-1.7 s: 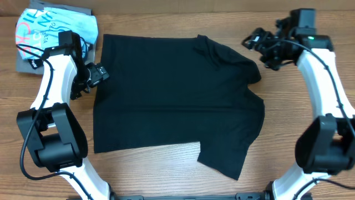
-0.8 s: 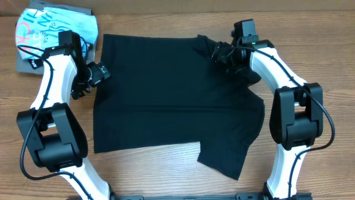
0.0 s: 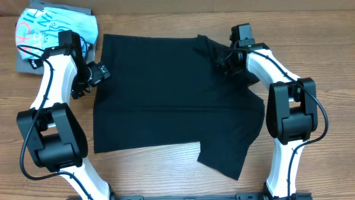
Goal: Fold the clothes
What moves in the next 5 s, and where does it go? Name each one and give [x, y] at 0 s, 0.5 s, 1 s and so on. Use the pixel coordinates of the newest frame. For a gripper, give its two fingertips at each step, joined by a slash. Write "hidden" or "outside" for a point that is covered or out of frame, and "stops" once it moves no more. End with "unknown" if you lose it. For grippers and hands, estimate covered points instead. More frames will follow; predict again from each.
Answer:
robot's left gripper: [84, 94]/[106, 80] [85, 94]/[106, 79] [85, 94]/[106, 79] [87, 90]/[108, 77] [97, 86]/[120, 74] stops
robot's right gripper: [214, 61]/[222, 65] [218, 62]/[218, 62] [247, 23]/[248, 24] [265, 27]/[274, 39] [207, 46]/[219, 56] [215, 44]/[227, 55] [213, 45]/[224, 57] [214, 44]/[221, 51] [218, 28]/[219, 31] [238, 25]/[248, 42] [249, 45]/[256, 54]

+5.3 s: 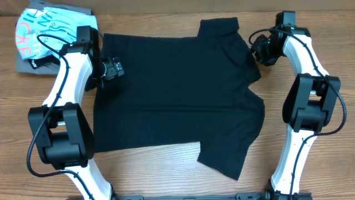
black t-shirt: [180, 93] [180, 93] [180, 93] [180, 93] [181, 93] [182, 92] [182, 92] [182, 92] [182, 92] [190, 90] [202, 88]
robot's right gripper: [248, 52]/[256, 59] [246, 59]/[247, 59] [247, 62]/[248, 62] [248, 61]/[248, 61] [250, 60]/[250, 60] [268, 51]/[268, 51] [269, 51]/[269, 51] [245, 67]/[245, 67] [248, 60]/[248, 60] [257, 50]/[257, 50] [283, 53]/[287, 56]

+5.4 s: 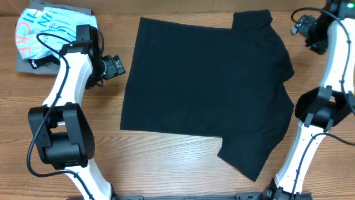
black t-shirt: [212, 86] [212, 86] [212, 86] [212, 86] [212, 86] [212, 86] [212, 86] [214, 87] [219, 88] stops
robot's left gripper: [96, 83]/[119, 72] [99, 85]/[122, 73] [101, 82]/[123, 71] [101, 83]/[124, 71] [101, 84]/[124, 72] [101, 84]/[124, 72] [101, 84]/[124, 72] [101, 84]/[124, 72] [101, 84]/[124, 72] [104, 88]/[127, 77] [110, 93]/[135, 84]
robot's right gripper: [293, 34]/[313, 48] [289, 39]/[311, 57] [292, 88]/[309, 99] [294, 98]/[296, 99] [285, 100]/[285, 100] [283, 99]/[283, 99] [285, 100]/[285, 100] [296, 106]/[296, 106] [308, 103]/[312, 106] [312, 78]/[335, 101] [275, 100]/[301, 121]

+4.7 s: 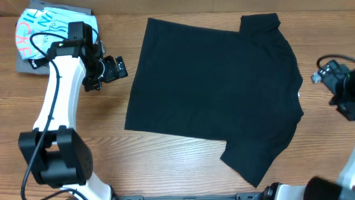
robot's left gripper: [102, 85]/[126, 75] [107, 98]/[133, 89] [108, 108]/[132, 99] [109, 106]/[133, 96] [109, 105]/[133, 96] [109, 104]/[133, 95] [108, 110]/[131, 102] [112, 127]/[136, 118] [118, 126]/[132, 121] [126, 125]/[126, 125] [125, 127]/[125, 127]
robot's right gripper: [312, 83]/[337, 109] [259, 117]/[285, 136] [236, 157]/[261, 174] [217, 160]/[243, 171] [212, 160]/[238, 167] [221, 162]/[232, 167] [221, 163]/[232, 168] [221, 163]/[232, 168] [221, 163]/[232, 168] [222, 165]/[230, 168] [229, 165]/[230, 165]

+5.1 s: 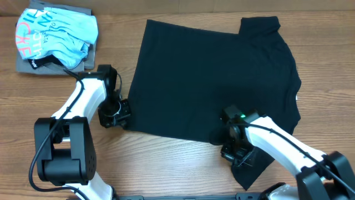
black t-shirt: [217, 90] [218, 84] [220, 72] [221, 69] stops
robot's left gripper: [124, 126]/[124, 126] [123, 110]/[123, 110] [125, 80]/[126, 80] [136, 62]/[137, 61] [139, 64]/[143, 62] [136, 67]/[146, 64] [136, 72]/[148, 68] [135, 74]/[149, 70] stops
robot's right gripper: [234, 166]/[234, 166] [241, 147]/[241, 147] [245, 113]/[245, 113] [252, 97]/[253, 97] [253, 86]/[266, 94] [250, 85]/[275, 99] [240, 110]/[260, 120] [244, 113]/[254, 117] [256, 107]/[258, 108] [270, 93]/[270, 94] [277, 86]/[293, 94]

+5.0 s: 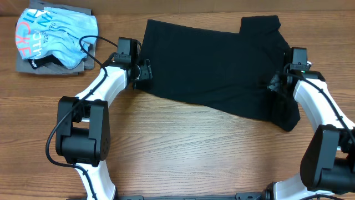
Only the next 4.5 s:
black t-shirt: [222, 68] [222, 68] [222, 68] [222, 68] [224, 68] [225, 67] [225, 67] [225, 67] [217, 68] [202, 68]
robot's left gripper: [133, 74]/[148, 70] [131, 74]/[148, 70] [131, 74]/[148, 70] [130, 74]/[148, 70] [131, 74]/[148, 70] [128, 72]/[148, 68] [142, 60]/[148, 59] [158, 70]/[159, 70] [144, 72]/[145, 72] [127, 75]/[128, 75]
robot's right gripper: [277, 86]/[293, 94] [286, 84]/[306, 95] [260, 111]/[279, 120] [268, 106]/[280, 112] [291, 101]/[291, 101] [291, 91]/[310, 102] [284, 90]/[288, 93] [277, 109]/[280, 111] [290, 109]/[293, 112] [291, 112]/[291, 112]

